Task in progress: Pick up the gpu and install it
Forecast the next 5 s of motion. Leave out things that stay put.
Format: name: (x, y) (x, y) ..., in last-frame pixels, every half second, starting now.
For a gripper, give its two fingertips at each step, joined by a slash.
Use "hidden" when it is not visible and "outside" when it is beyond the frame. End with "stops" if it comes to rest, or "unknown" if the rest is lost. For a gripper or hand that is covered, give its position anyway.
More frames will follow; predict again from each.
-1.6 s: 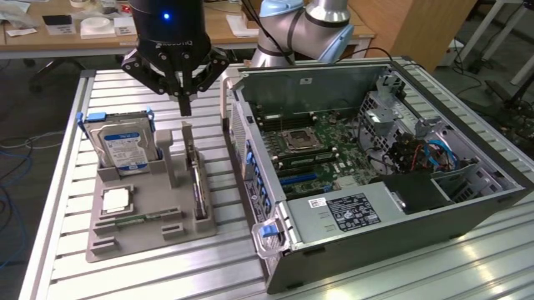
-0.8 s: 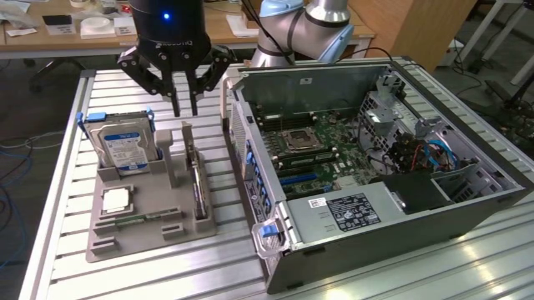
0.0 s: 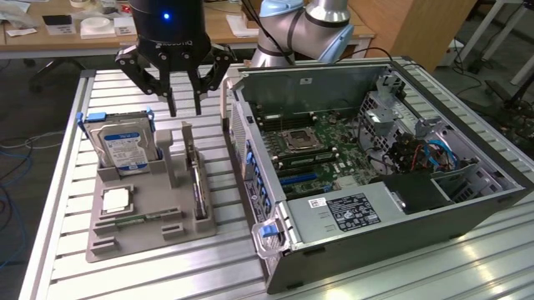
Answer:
gripper: (197, 112)/(175, 113) (197, 112)/(175, 113) (198, 114)/(175, 115) (198, 115)/(176, 116) (198, 117)/(176, 119) (198, 121)/(177, 123) (198, 122)/(177, 123) (199, 123)/(177, 125) (199, 124)/(177, 125) (199, 124)/(177, 126) (199, 128)/(178, 130)

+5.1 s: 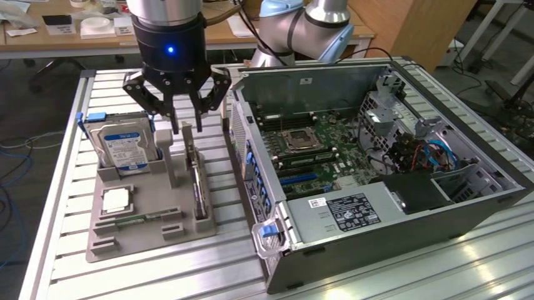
gripper: (199, 129)/(178, 131) (199, 132)/(178, 134) (199, 132)/(178, 134) (199, 132)/(178, 134) (199, 133)/(178, 135) (199, 135)/(178, 137) (199, 136)/(179, 138) (199, 140)/(179, 141) stops

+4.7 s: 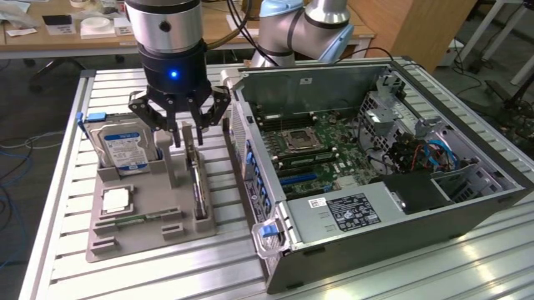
gripper: (200, 142)/(180, 144) (200, 144)/(180, 146) (200, 146)/(180, 148) (200, 147)/(180, 149) (201, 148)/(181, 150) (201, 151)/(181, 153) (201, 154)/(181, 156) stops

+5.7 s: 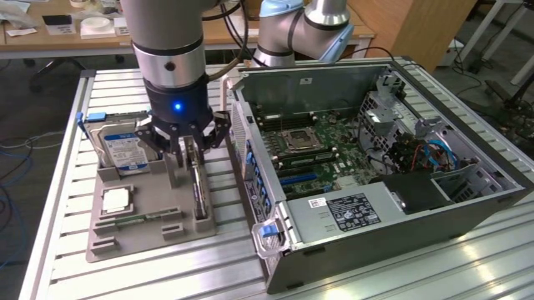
gripper: (202, 162)/(182, 164) (202, 163)/(183, 165) (202, 164)/(183, 166) (202, 164)/(183, 166) (202, 164)/(183, 166) (202, 167)/(183, 169) (202, 168)/(183, 170) (202, 170)/(184, 172) (203, 172)/(184, 175) (203, 175)/(185, 177) (204, 177)/(186, 180)

